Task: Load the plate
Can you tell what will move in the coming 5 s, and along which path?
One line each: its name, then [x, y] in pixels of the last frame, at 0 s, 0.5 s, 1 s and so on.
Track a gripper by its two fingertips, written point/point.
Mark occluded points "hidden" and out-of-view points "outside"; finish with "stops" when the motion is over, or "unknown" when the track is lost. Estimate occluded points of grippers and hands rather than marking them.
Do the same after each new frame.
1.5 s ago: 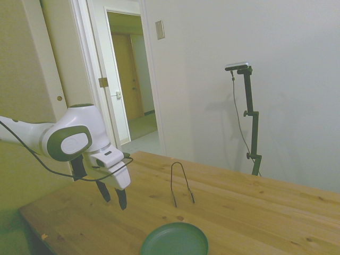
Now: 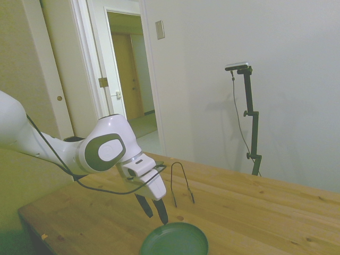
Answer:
green plate: [174, 250] [174, 250] [174, 250] [174, 250] [173, 249] [172, 242] [170, 218] [168, 198] [172, 188] [175, 178] [174, 171]
gripper: [165, 221]/[152, 215] [163, 236]/[150, 228] [160, 236]/[148, 227] [158, 234]/[149, 227] [155, 231]/[153, 229] [157, 221]/[157, 221] [156, 191]/[156, 191] [154, 174]/[154, 174] [161, 163]/[161, 163] [160, 155]/[160, 155] [162, 148]/[162, 148]

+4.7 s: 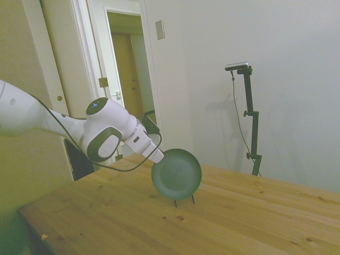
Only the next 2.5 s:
gripper: [162, 154]/[162, 154] [161, 148]/[161, 148] [167, 150]/[167, 150] [168, 153]/[168, 153] [169, 155]/[169, 154] [169, 157]/[164, 151]

